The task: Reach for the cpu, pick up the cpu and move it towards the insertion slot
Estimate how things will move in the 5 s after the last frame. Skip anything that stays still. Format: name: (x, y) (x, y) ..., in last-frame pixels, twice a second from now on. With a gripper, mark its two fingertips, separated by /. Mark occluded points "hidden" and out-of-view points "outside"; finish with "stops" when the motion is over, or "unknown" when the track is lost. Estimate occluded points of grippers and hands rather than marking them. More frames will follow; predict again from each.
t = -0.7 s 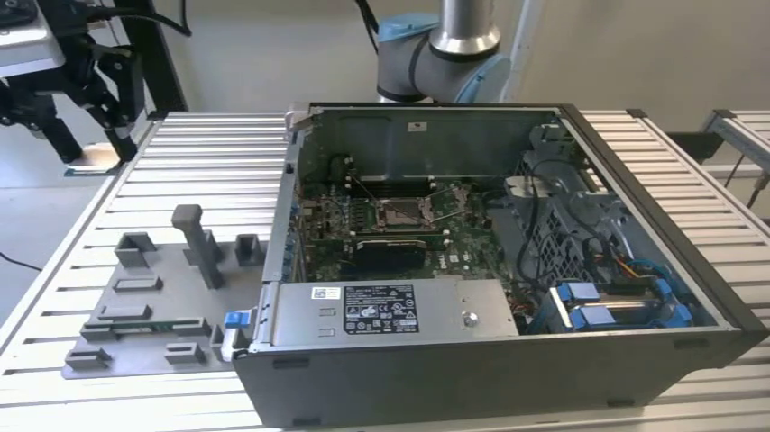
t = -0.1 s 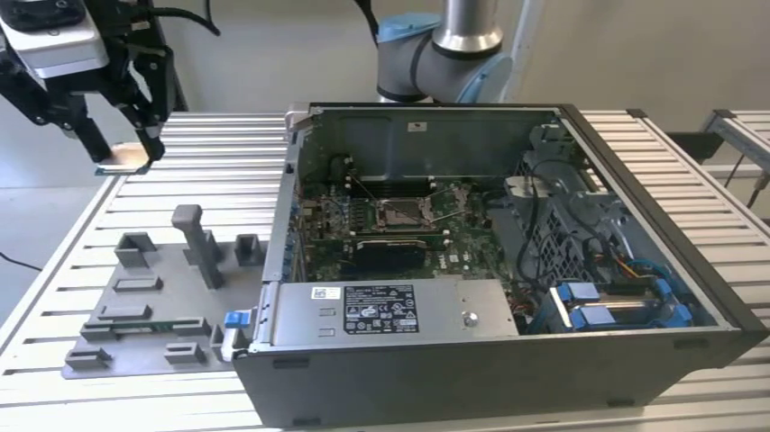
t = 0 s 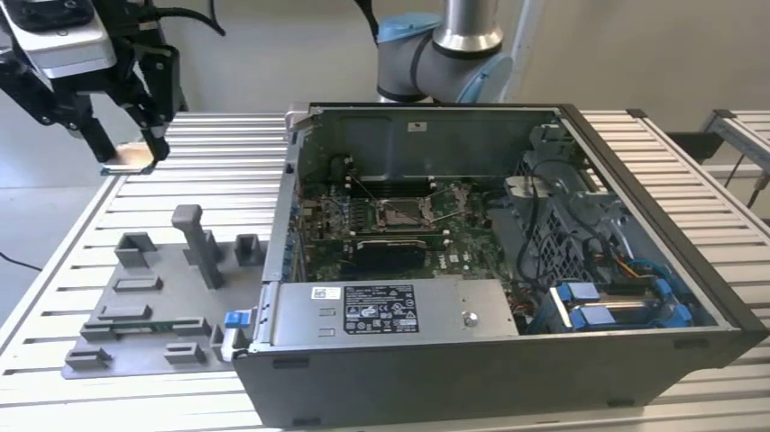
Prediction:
square CPU chip: (129, 158) (149, 158) (171, 157) (197, 156) (222, 156) (247, 155) (266, 154) (288, 154) (300, 153) (318, 152) (341, 152)
black two-finger gripper: (106, 158)/(161, 156) (126, 158)/(181, 155) (148, 157)/(202, 155) (173, 157)/(227, 155) (198, 156)/(251, 155) (222, 156)/(275, 155) (240, 156)/(293, 155) (261, 156)/(314, 155) (274, 155)/(326, 154) (293, 154)/(345, 153) (316, 154)/(367, 153)

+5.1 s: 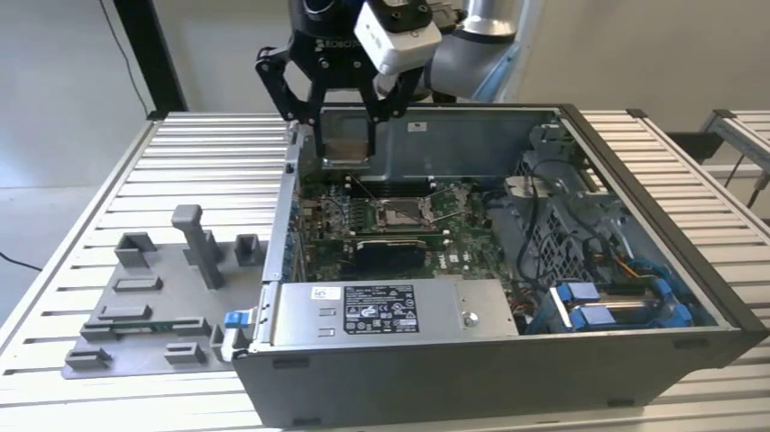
square CPU chip: (345, 152) (361, 151) (376, 150) (392, 149) (408, 148) (413, 142) (412, 133) (411, 124) (412, 117) (413, 111) (414, 108)
black two-finger gripper: (320, 154)/(372, 152) (336, 153)/(387, 152) (351, 153)/(401, 151) (367, 152)/(416, 151) (382, 151)/(431, 150) (388, 146)/(436, 145) (388, 138)/(434, 137) (388, 129)/(433, 128) (389, 120)/(433, 120) (391, 115)/(435, 115) (392, 112)/(435, 112)

